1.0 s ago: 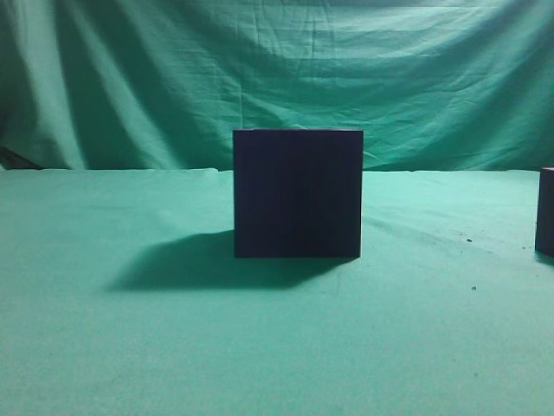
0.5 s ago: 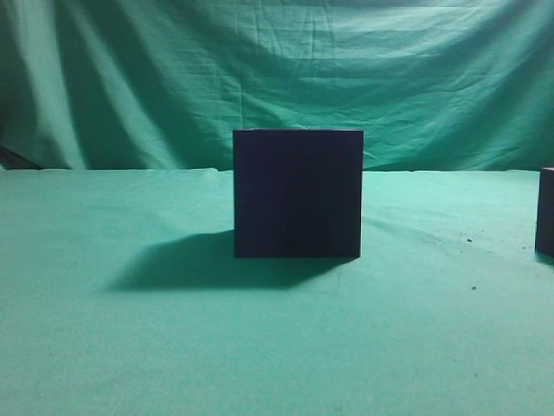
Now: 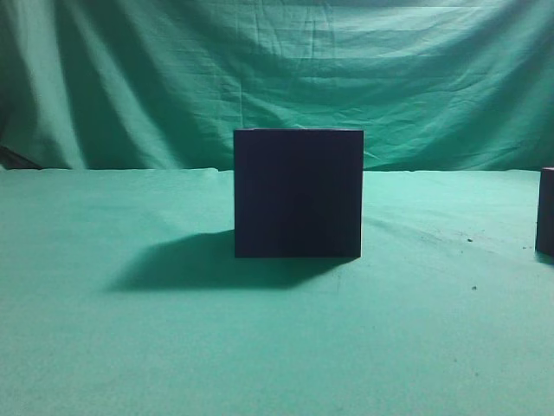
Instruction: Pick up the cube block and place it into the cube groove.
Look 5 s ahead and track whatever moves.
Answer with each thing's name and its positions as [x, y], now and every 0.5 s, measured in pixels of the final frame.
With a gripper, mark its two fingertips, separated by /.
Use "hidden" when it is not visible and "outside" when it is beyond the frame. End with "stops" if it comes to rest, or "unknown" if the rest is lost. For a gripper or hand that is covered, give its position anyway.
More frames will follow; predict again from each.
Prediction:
small purple cube block: [552, 212] [552, 212] [552, 212] [552, 212] [552, 212] [550, 189] [520, 150] [351, 67] [294, 44] [315, 53] [294, 59]
robot gripper: outside outside outside outside [552, 160]/[552, 160] [542, 154]/[552, 154] [498, 133]/[531, 134] [312, 46]/[387, 53] [245, 24]/[341, 29] [265, 36]/[362, 38] [246, 39]/[339, 47]

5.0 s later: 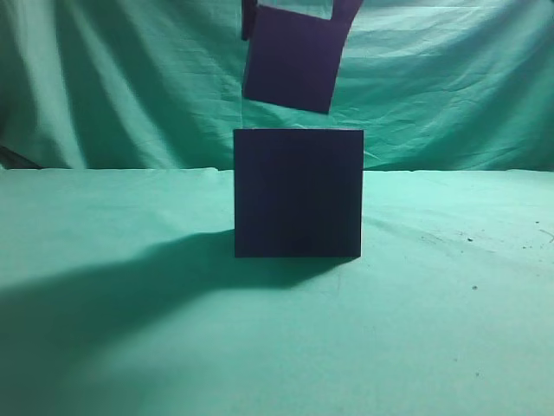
small purple cube block: [294, 59] [312, 100] [319, 103] hidden hidden hidden hidden hidden hidden hidden hidden
large dark box with cube groove: [298, 193] [307, 194] [316, 194] stops
robot gripper: [246, 39]/[339, 47] [263, 84]/[356, 83] [270, 88]/[367, 86] [267, 88]/[371, 87] outside outside outside outside outside outside outside

